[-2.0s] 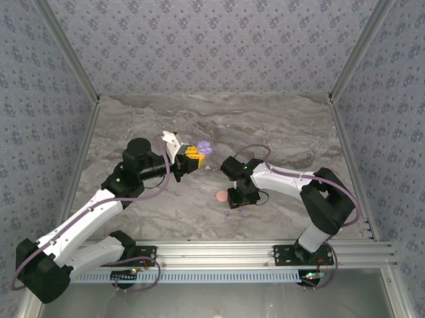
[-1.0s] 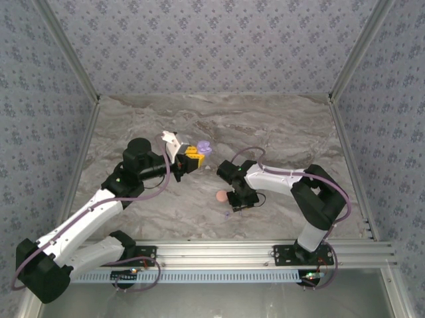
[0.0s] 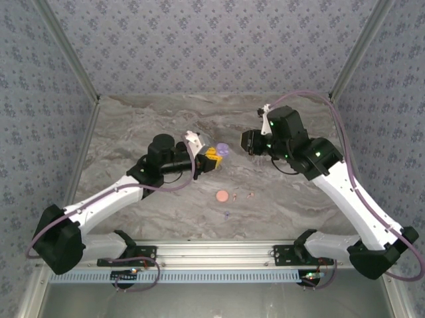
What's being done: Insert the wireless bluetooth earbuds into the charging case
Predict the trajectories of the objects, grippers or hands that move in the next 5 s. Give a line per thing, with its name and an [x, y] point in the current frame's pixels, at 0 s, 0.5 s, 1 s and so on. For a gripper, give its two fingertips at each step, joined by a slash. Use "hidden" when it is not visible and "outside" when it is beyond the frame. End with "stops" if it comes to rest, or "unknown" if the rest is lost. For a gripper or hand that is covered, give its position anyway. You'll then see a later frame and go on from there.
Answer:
purple charging case: [221, 151] [224, 149] [224, 149] [225, 149] [225, 149] [225, 147] [225, 145] [211, 144] [188, 143] [182, 145] [181, 146]
robot's left gripper: [220, 155]/[221, 157] [224, 153]/[225, 156] [224, 153]/[225, 156] [224, 153]/[225, 156] [224, 153]/[226, 156] [224, 153]/[225, 156] [225, 149]/[226, 152] [219, 148]/[220, 151] [189, 145]/[191, 146] [181, 149]/[183, 150] [181, 149]/[183, 150]
robot's right gripper: [243, 139]/[248, 139] [233, 143]/[238, 143] [232, 144]/[237, 144] [232, 144]/[237, 144] [230, 144]/[235, 144] [228, 145]/[236, 145] [234, 141]/[243, 141] [241, 146]/[251, 146] [231, 158]/[240, 157] [214, 157]/[223, 155] [216, 160]/[223, 158]

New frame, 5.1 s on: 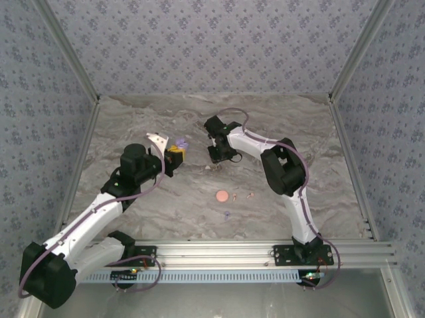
purple charging case: [181, 146] [181, 146] [181, 146] [188, 143] [205, 135] [215, 135] [218, 138] stops
purple earbud: [220, 161] [220, 161] [220, 161] hidden [236, 125] [229, 129] [221, 132] [219, 132] [218, 134] stops
robot's left gripper: [181, 149]/[183, 150] [181, 149]/[183, 150] [181, 149]/[183, 150] [184, 150]/[186, 151] [201, 136]/[202, 137] [216, 139]/[217, 141] [217, 141]/[218, 143] stops
robot's right gripper: [217, 160]/[223, 158] [218, 160]/[223, 158] [218, 161]/[223, 159] [226, 156]/[229, 155] [236, 130]/[240, 127] [232, 129]/[235, 124] [223, 131]/[225, 126] [220, 132]/[223, 128] [220, 132]/[223, 128] [220, 137]/[222, 132] [219, 139]/[221, 133]

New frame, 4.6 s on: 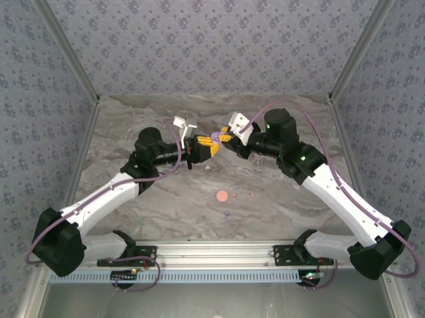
robot's right gripper: [220, 137]/[222, 132] [218, 140]/[221, 133] [217, 141]/[220, 134] [220, 132]/[229, 119] [228, 131]/[249, 118] [217, 138]/[240, 130] [218, 139]/[241, 131] stops

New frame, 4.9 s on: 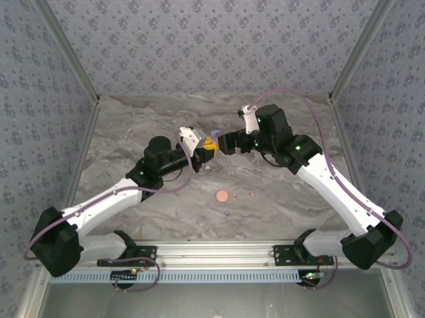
purple charging case: [215, 138] [215, 138] [213, 139] [202, 141] [191, 143] [183, 145] [183, 146] [183, 146] [184, 147] [196, 151] [211, 152]
purple earbud: [216, 138] hidden hidden hidden hidden [184, 144] [184, 145] [184, 145] [186, 147] [198, 151] [214, 153]
robot's left gripper: [216, 142]/[217, 145] [216, 142]/[217, 145] [216, 142]/[217, 145] [214, 141]/[216, 143] [187, 145]/[189, 147] [182, 149]/[185, 151] [182, 150]/[185, 151] [182, 150]/[185, 152] [183, 151]/[185, 152] [196, 156]/[198, 157] [211, 156]/[212, 158]
robot's right gripper: [221, 139]/[244, 132] [220, 139]/[243, 132] [218, 136]/[239, 129] [237, 138]/[259, 133] [233, 195]/[247, 195] [222, 211]/[234, 209] [221, 213]/[230, 211] [223, 214]/[230, 213] [226, 210]/[230, 209] [240, 162]/[244, 161] [223, 140]/[227, 138]

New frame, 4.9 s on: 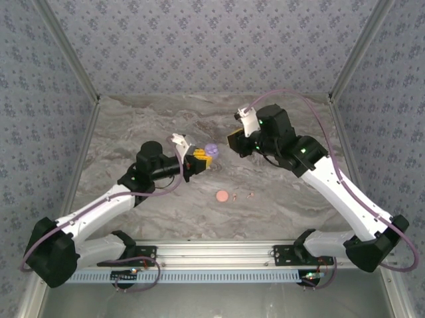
robot's right gripper: [229, 138]/[232, 136] [215, 147]/[218, 145] [214, 148]/[217, 145] [214, 146]/[217, 143] [211, 149]/[215, 144] [212, 148]/[214, 146] [215, 146]/[217, 143] [217, 146]/[219, 143] [217, 147]/[219, 145] stops

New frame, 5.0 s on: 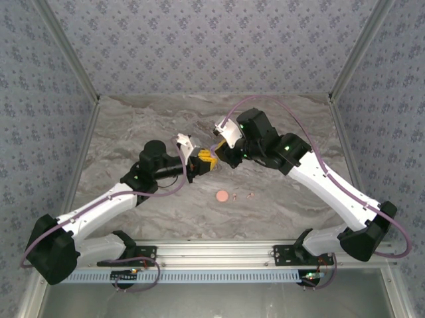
purple charging case: [215, 153] [217, 147] [218, 141] [220, 136] [221, 133] [223, 135] [224, 136] [206, 144] [190, 151] [197, 149] [198, 149]
purple earbud: [214, 152] [215, 146] [217, 140] [218, 135] [219, 132] hidden hidden hidden hidden hidden hidden
robot's left gripper: [214, 156]/[216, 159] [215, 156]/[216, 158] [215, 151]/[216, 154] [219, 137]/[220, 141] [220, 136]/[221, 139] [222, 137]/[223, 140] [223, 137]/[224, 140] [204, 141]/[206, 143] [188, 163]/[190, 163] [197, 149]/[199, 148] [194, 150]/[200, 147]
robot's right gripper: [217, 151]/[219, 148] [216, 153]/[221, 147] [227, 139]/[241, 128] [229, 133]/[249, 122] [228, 127]/[245, 117] [213, 137]/[222, 126] [219, 141]/[229, 127] [251, 131]/[276, 127] [264, 143]/[288, 145] [266, 144]/[290, 147] [267, 146]/[291, 149]

